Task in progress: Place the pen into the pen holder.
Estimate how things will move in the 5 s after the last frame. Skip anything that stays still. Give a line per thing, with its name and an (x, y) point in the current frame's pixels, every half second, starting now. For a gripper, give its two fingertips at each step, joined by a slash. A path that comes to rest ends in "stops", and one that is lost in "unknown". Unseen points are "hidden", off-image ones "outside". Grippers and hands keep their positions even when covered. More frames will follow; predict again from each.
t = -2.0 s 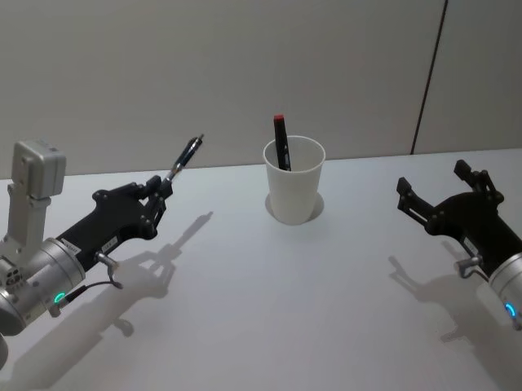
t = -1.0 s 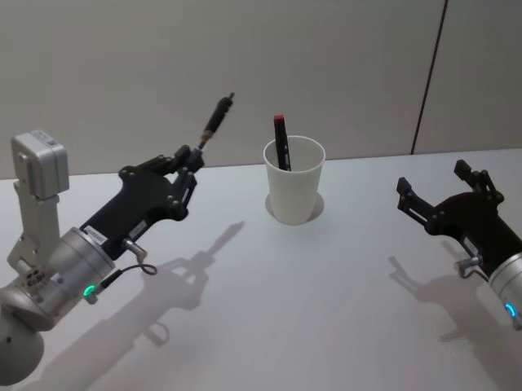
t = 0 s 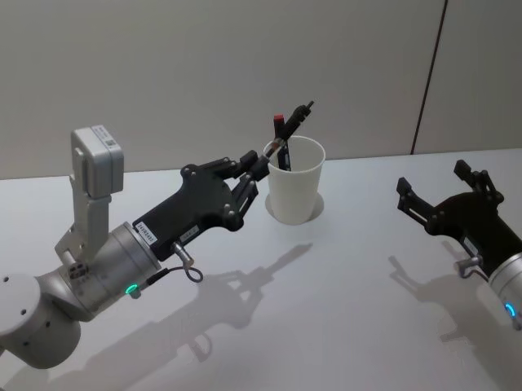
black ballpoint pen: (274, 148) (282, 150) (287, 152) stops
robot's left gripper: (258, 159)/(265, 165) (269, 161)/(275, 167) stops
robot's right gripper: (401, 181)/(457, 163) (401, 181)/(457, 163) (402, 183)/(457, 165) (402, 187)/(454, 172) (395, 180)/(441, 174) (376, 164)/(411, 168) (355, 143)/(382, 157) (336, 131)/(363, 153) (309, 120)/(339, 145) (296, 113)/(328, 138) (285, 108)/(320, 132)

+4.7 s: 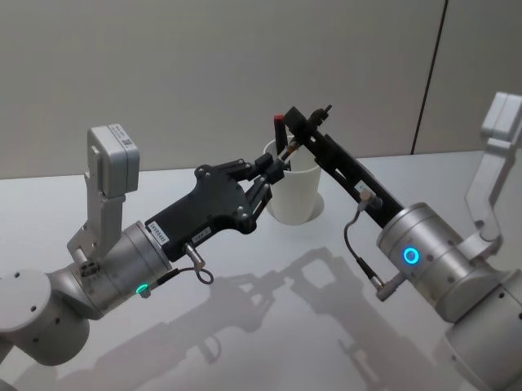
black ballpoint pen: (287, 152) (287, 152) (287, 152) (287, 152) (286, 152) (286, 152) (286, 152) (287, 151) (303, 145) (325, 116) (331, 100)
robot's left gripper: (273, 162)/(279, 167) (273, 162)/(279, 167) (273, 162)/(279, 167) (273, 162)/(279, 167) (272, 160)/(281, 168) (266, 150)/(294, 176) (258, 145)/(300, 183) stops
robot's right gripper: (291, 110)/(324, 135) (282, 107)/(317, 130) (286, 109)/(307, 123) (295, 116)/(301, 120) (295, 116)/(301, 120) (295, 116)/(301, 120) (295, 116)/(301, 120) (295, 117)/(301, 120) (313, 108)/(319, 111) (338, 76)/(344, 79) (342, 61)/(348, 64)

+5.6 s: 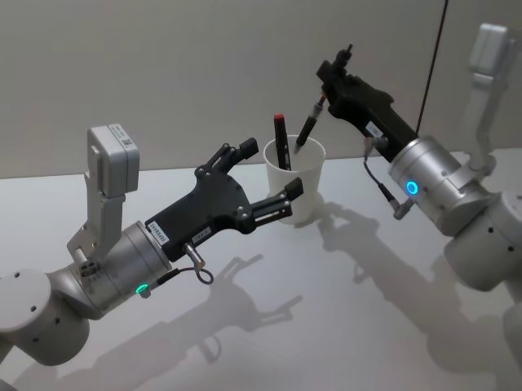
black ballpoint pen: (322, 99) (304, 101) (297, 104) (300, 108) (303, 112) (299, 113) (303, 115) (305, 127) (302, 163) stops
robot's right gripper: (324, 65)/(331, 65) (301, 68)/(307, 67) (295, 72)/(302, 71) (300, 76)/(307, 76) (300, 77)/(307, 77) (295, 78)/(302, 77) (297, 82)/(304, 81) (299, 95)/(306, 94) (287, 101)/(315, 95) (279, 100)/(325, 91) (295, 81)/(342, 80)

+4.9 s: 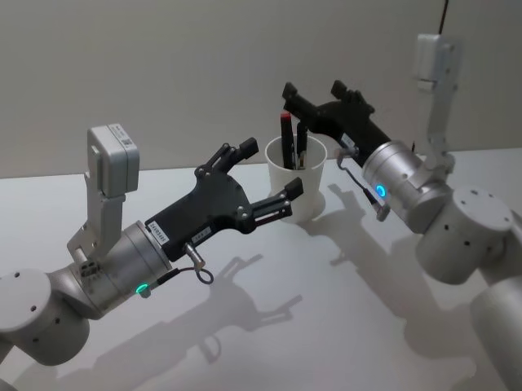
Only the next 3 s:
robot's left gripper: (258, 145)/(300, 183) (257, 145)/(300, 183) (250, 145)/(296, 179) (235, 142)/(284, 172) (219, 138)/(271, 165) stops
robot's right gripper: (290, 84)/(337, 81) (307, 80)/(355, 81) (340, 112)/(390, 108) (376, 150)/(429, 139) (400, 178)/(456, 161) stops

